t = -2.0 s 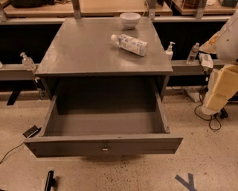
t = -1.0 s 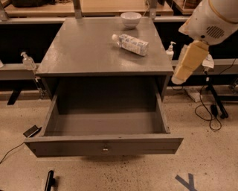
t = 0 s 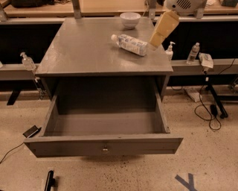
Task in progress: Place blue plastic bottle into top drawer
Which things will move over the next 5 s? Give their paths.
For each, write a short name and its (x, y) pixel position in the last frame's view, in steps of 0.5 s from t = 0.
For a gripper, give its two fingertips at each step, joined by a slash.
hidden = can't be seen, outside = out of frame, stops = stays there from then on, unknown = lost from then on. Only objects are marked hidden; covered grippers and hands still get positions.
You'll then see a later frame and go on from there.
clear plastic bottle with blue label: (131, 45) (131, 45) (131, 45) (131, 45) (131, 45) (131, 45) (131, 45) (131, 45) (131, 45) (129, 45) (125, 46)
robot gripper with yellow fingers: (152, 48)/(165, 4) (144, 42)/(159, 3) (138, 37)/(153, 4) (134, 39)/(151, 10) (132, 43)/(149, 16) (132, 45)/(148, 19) (128, 47)/(145, 23) (123, 48)/(141, 26) (117, 49)/(136, 28) (118, 49)/(133, 32) (120, 47)/(128, 38)

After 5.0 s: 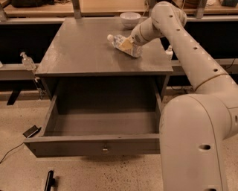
clear plastic bottle with blue label: (125, 46) (123, 43) (120, 41) (119, 44) (117, 50) (126, 78) (124, 91) (119, 101) (119, 110) (121, 120) (124, 123)
robot gripper with yellow fingers: (120, 47)/(128, 38) (118, 46)/(126, 35) (116, 44)/(123, 33) (116, 48)/(122, 35) (116, 56)/(120, 38) (126, 84)/(127, 67) (124, 98)/(125, 81) (120, 107)/(119, 91) (121, 115)/(119, 101) (123, 127)/(120, 107) (130, 126)/(125, 93)

